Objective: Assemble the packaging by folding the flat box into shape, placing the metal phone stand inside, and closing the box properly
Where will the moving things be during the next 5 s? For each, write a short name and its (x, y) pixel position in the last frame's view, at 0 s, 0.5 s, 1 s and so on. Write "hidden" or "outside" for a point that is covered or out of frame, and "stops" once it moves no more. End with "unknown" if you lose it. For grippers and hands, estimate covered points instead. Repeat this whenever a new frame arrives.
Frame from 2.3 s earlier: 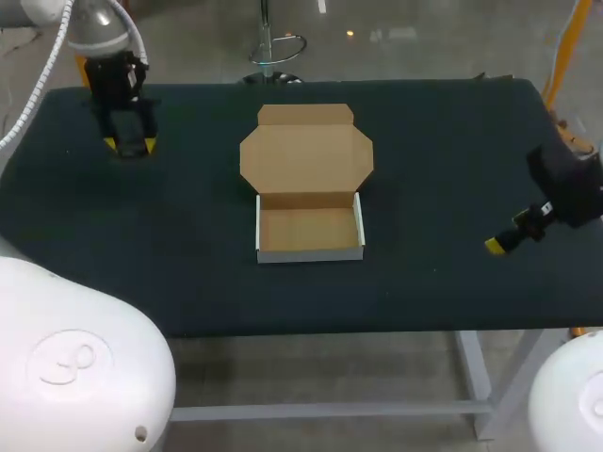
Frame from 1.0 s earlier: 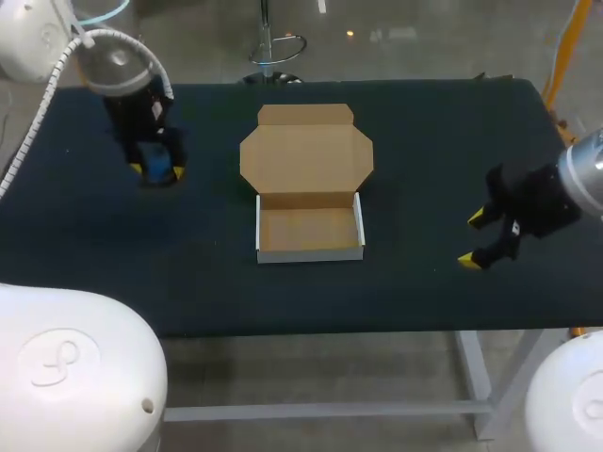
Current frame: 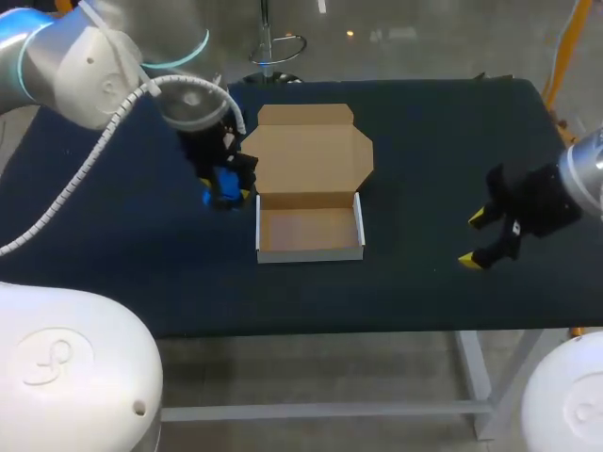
dark metal phone stand: (224, 189) (255, 196) (286, 203) (296, 213) (306, 222) (309, 229) stops
robot's left gripper: (229, 185) (266, 194) (288, 196) (299, 205) (309, 218) (309, 226) (311, 226) stops

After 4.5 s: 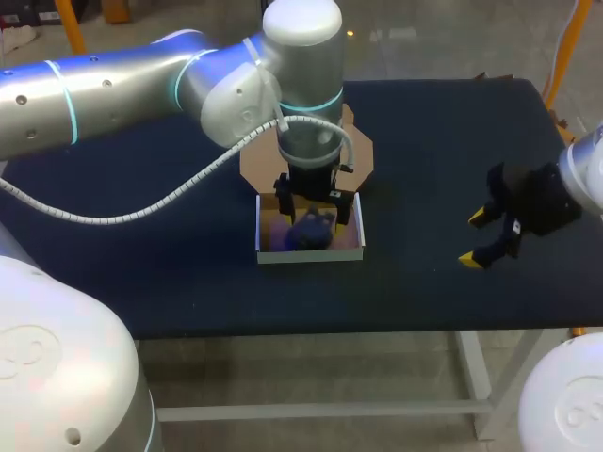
white cardboard box with brown interior: (308, 183) (308, 183) (308, 183) (308, 183) (311, 187) (312, 196) (310, 206) stops
dark metal phone stand: (310, 232) (310, 232) (310, 232) (310, 232) (311, 238) (313, 248) (313, 257) stops
robot's left gripper: (314, 220) (312, 221) (311, 231) (312, 242) (314, 255) (316, 265) (317, 277) (318, 278) (326, 261) (310, 238) (285, 215)

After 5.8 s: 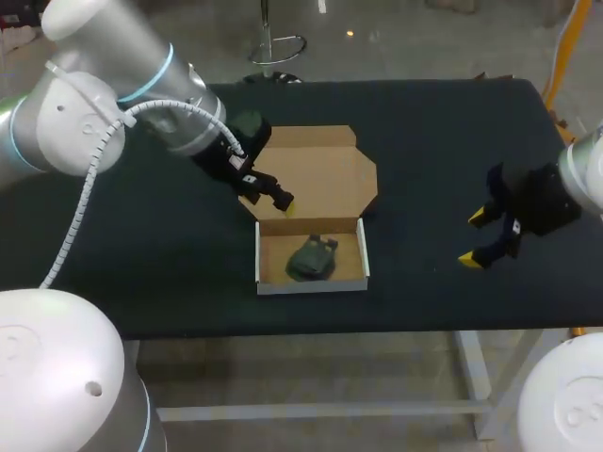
robot's left gripper: (270, 202) (263, 195) (237, 186) (222, 181) (230, 176) (243, 177) (254, 179) (262, 179) (265, 177) (268, 176) (271, 175)
robot's right gripper: (474, 238) (474, 238) (467, 233) (449, 207) (437, 187) (428, 172) (422, 162) (411, 158) (406, 156) stops

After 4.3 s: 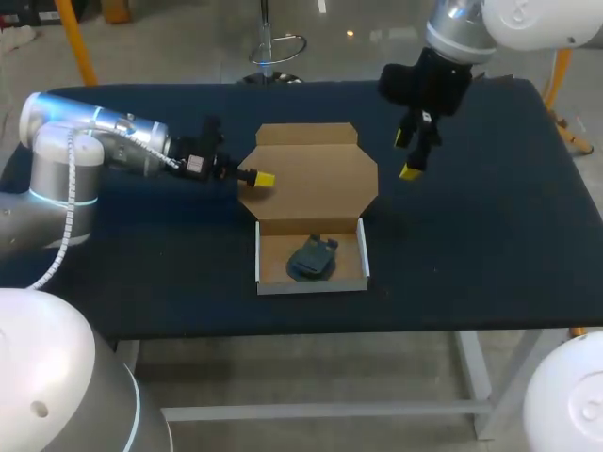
robot's left gripper: (266, 177) (270, 175) (269, 175) (268, 175) (270, 174) (269, 175) (268, 175) (268, 175) (270, 180) (273, 184) (273, 189)
robot's right gripper: (405, 156) (406, 155) (406, 156) (405, 156) (404, 158) (405, 156) (403, 150) (398, 150) stops

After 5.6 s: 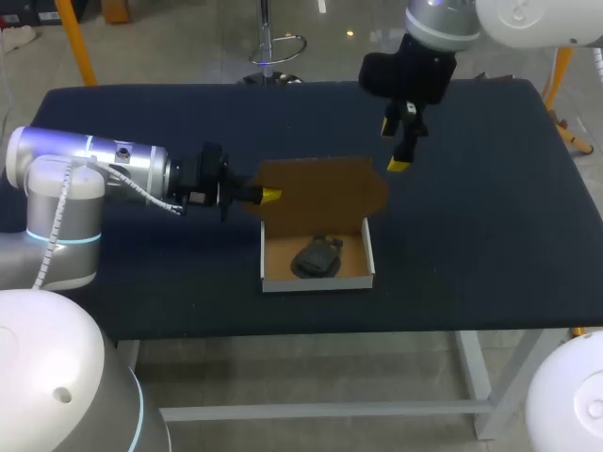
robot's right gripper: (393, 146) (381, 137) (351, 119) (324, 124) (319, 138) (319, 150) (321, 158) (319, 164) (317, 168) stops

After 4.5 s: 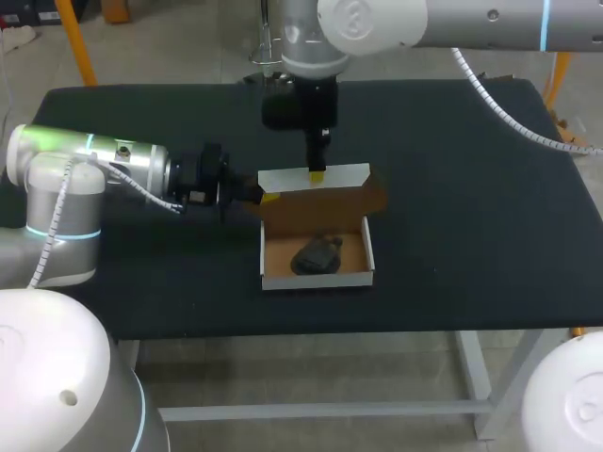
white cardboard box with brown interior: (316, 225) (316, 225) (317, 227) (317, 227) (316, 228) (314, 231) (314, 236) (313, 238) (312, 239) (313, 245) (314, 250)
robot's left gripper: (272, 191) (272, 190) (272, 191) (272, 191) (272, 191) (270, 193) (272, 198) (272, 201) (271, 201) (271, 212) (273, 215)
robot's right gripper: (316, 172) (314, 171) (322, 153) (340, 137) (341, 139) (347, 135) (362, 138) (370, 146) (372, 155) (381, 159) (382, 162)

